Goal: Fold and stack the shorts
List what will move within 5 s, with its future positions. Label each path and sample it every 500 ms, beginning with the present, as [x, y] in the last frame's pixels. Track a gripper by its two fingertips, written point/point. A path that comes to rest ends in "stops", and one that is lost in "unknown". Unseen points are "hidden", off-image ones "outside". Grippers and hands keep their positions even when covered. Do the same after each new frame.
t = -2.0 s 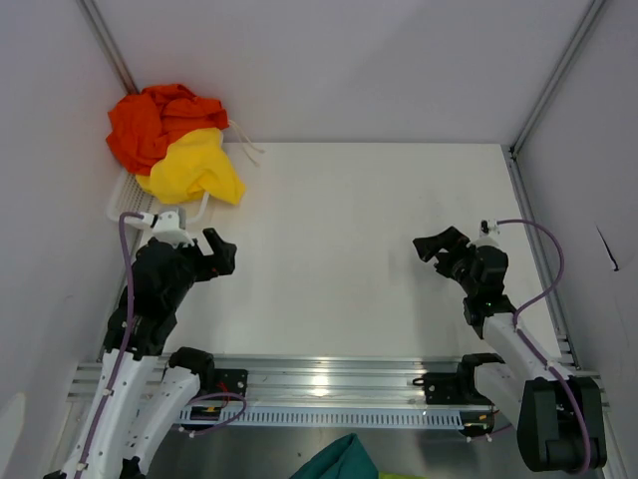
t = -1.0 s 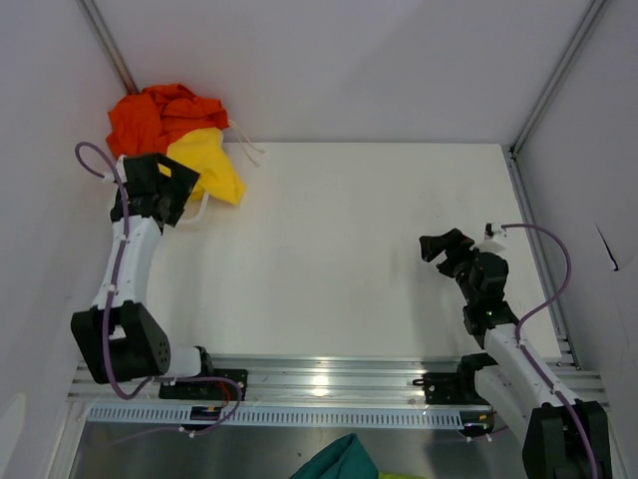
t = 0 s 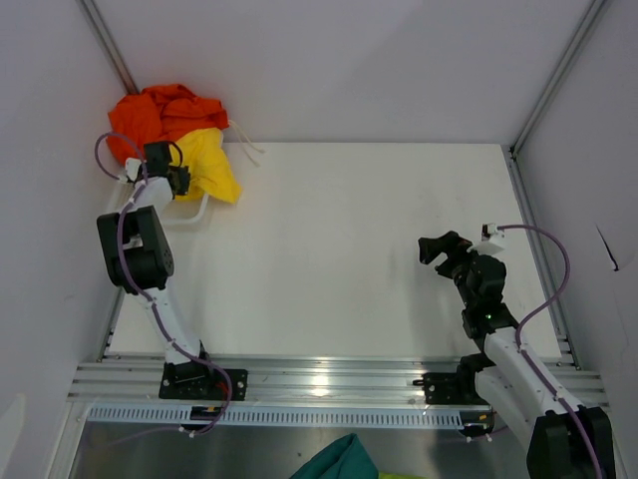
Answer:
yellow shorts: [195, 168] [202, 148] [290, 269] [286, 272] [280, 273] [276, 273] [276, 273] [275, 268] [283, 262] [291, 260] [289, 257]
red-orange shorts: [161, 124] [153, 138] [176, 151] stops
white plastic basket: [164, 180] [162, 199] stops
robot's left gripper: [187, 181]/[187, 181] [189, 95]/[189, 95] [251, 161]/[251, 161] [305, 217]/[305, 217] [278, 200]/[281, 197] [254, 213]/[277, 191] [228, 249]/[251, 228] [230, 285]/[256, 267] [237, 292]/[261, 275] [257, 293]/[282, 282] [254, 278]/[254, 278]
robot's right gripper: [421, 239]/[446, 249] [420, 240]/[445, 250] [422, 238]/[447, 248] [419, 239]/[444, 248] [362, 258]/[387, 250] [334, 281]/[355, 262] [317, 323]/[339, 300] [331, 321]/[336, 317] [363, 282]/[363, 282] [365, 279]/[365, 279] [383, 270]/[383, 270]

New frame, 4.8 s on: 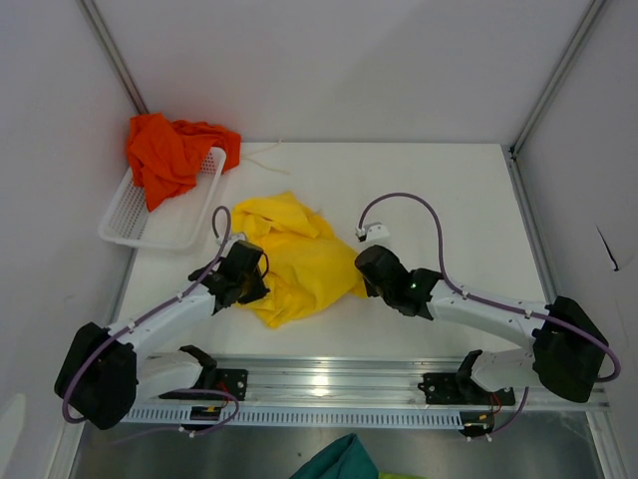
yellow shorts: [291, 260] [286, 252] [274, 261] [274, 262] [272, 263] [272, 263] [274, 260] [300, 251] stops
robot's left gripper: [263, 291]/[263, 291] [209, 244]/[209, 244] [200, 246]/[207, 238] [209, 265]/[235, 246] [260, 291]/[292, 287] [275, 283]/[309, 281] [266, 273]/[298, 268] [265, 289]/[294, 290] [298, 292]/[314, 296] [310, 286]/[326, 290] [303, 281]/[321, 286]
robot's right gripper: [372, 275]/[372, 275] [389, 267]/[389, 267] [360, 281]/[360, 280] [337, 286]/[352, 272] [349, 298]/[373, 282] [357, 303]/[382, 289] [346, 285]/[355, 279] [381, 238]/[381, 238] [380, 244]/[380, 244] stops

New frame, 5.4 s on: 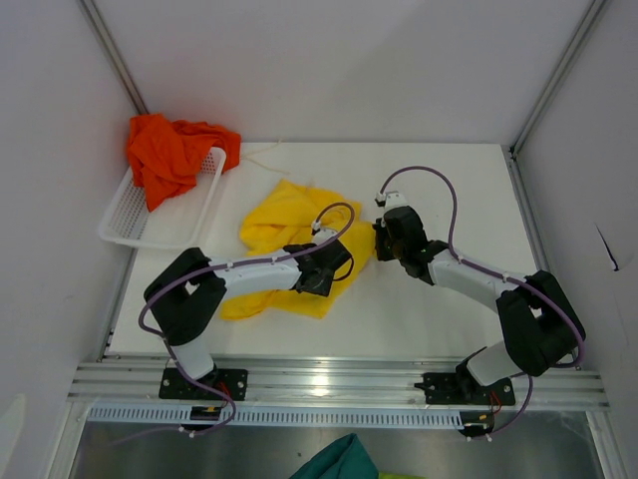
yellow shorts: [297, 250] [297, 252] [295, 248] [283, 241] [266, 236] [260, 236] [258, 236] [253, 233] [257, 255] [268, 276] [256, 247]
robot's left gripper: [299, 281]/[319, 287] [313, 292]/[314, 292] [298, 280]/[298, 280] [236, 222]/[236, 222] [174, 178]/[174, 178] [166, 171]/[166, 171] [168, 168]/[168, 168] [165, 168]/[165, 168] [154, 151]/[154, 151] [133, 161]/[133, 161] [123, 148]/[123, 148]
robot's right gripper: [378, 245]/[378, 245] [378, 245]/[378, 245] [378, 245]/[378, 245] [368, 254]/[368, 254] [349, 288]/[349, 288] [332, 311]/[351, 288] [325, 329]/[345, 307] [337, 294]/[337, 294] [328, 291]/[328, 291] [360, 283]/[360, 283] [351, 239]/[351, 239]

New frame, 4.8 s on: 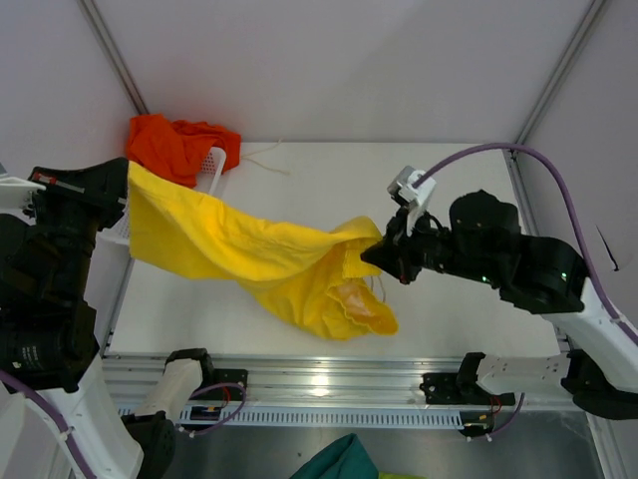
yellow shorts: [261, 254] [249, 238] [247, 276] [329, 256] [337, 242] [338, 238] [338, 238] [341, 238] [354, 229] stops
robot's left gripper: [123, 155]/[123, 155] [112, 153]/[112, 153] [70, 154]/[70, 154] [230, 181]/[230, 181] [225, 149]/[247, 123] [241, 207]/[269, 188] [277, 247]/[307, 237] [286, 245]/[316, 237] [289, 246]/[320, 239] [291, 248]/[322, 243] [292, 249]/[323, 243]
robot's right gripper: [363, 252]/[363, 252] [341, 269]/[341, 269] [373, 229]/[373, 229] [384, 201]/[384, 201] [405, 150]/[434, 161] [401, 214]/[421, 220] [393, 200]/[403, 203] [408, 199]/[408, 199] [416, 186]/[417, 186] [423, 183]/[437, 192] [411, 199]/[440, 206]

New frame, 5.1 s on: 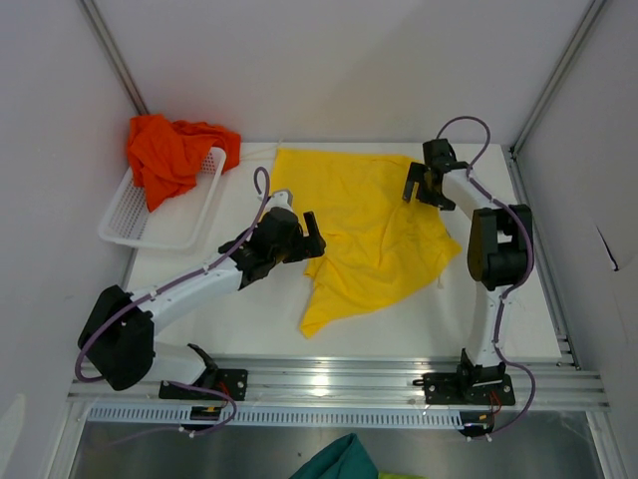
robot's left gripper: [292, 249]/[323, 243] [293, 248]/[324, 243] [293, 248]/[324, 243] [293, 249]/[324, 244] [293, 253]/[325, 249] [292, 253]/[324, 250] [290, 250]/[322, 248] [288, 252]/[320, 250] [287, 259]/[319, 257] [292, 274]/[321, 273] [292, 280]/[318, 278]
robot's right gripper: [411, 201]/[440, 208] [412, 212]/[440, 214] [421, 208]/[433, 209] [418, 206]/[444, 207] [415, 201]/[439, 200] [413, 198]/[438, 196] [410, 199]/[426, 197] [412, 199]/[437, 199] [423, 215]/[453, 220] [417, 220]/[448, 227] [430, 247]/[446, 258]

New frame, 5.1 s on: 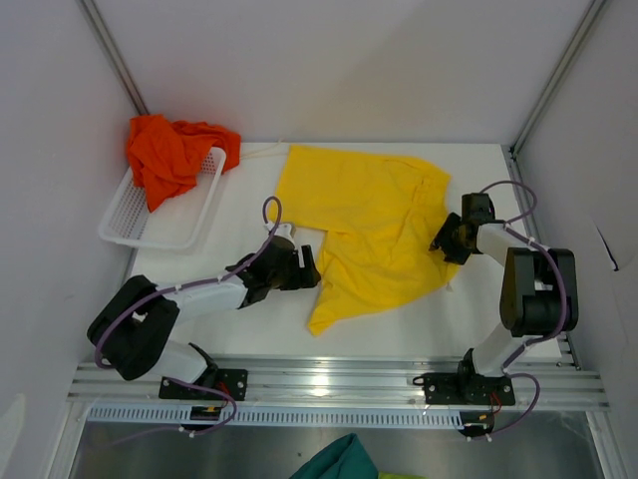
yellow shorts: [368, 231] [367, 227] [366, 225] [363, 225] [350, 226] [350, 223] [355, 228] stops
robot's left gripper: [293, 278]/[318, 276] [305, 270]/[322, 268] [315, 263]/[325, 261] [318, 261]/[318, 261] [260, 229]/[260, 229] [232, 233]/[253, 230] [263, 255]/[288, 252] [294, 310]/[317, 319] [302, 316]/[325, 328] [304, 322]/[325, 338] [305, 322]/[324, 338]
robot's right gripper: [432, 249]/[445, 257] [441, 241]/[445, 244] [441, 240]/[446, 243] [442, 239]/[446, 242] [442, 239]/[446, 242] [437, 236]/[445, 241] [432, 236]/[456, 251] [464, 236]/[483, 258] [463, 238]/[474, 255] [464, 243]/[464, 243] [462, 243]/[462, 243]

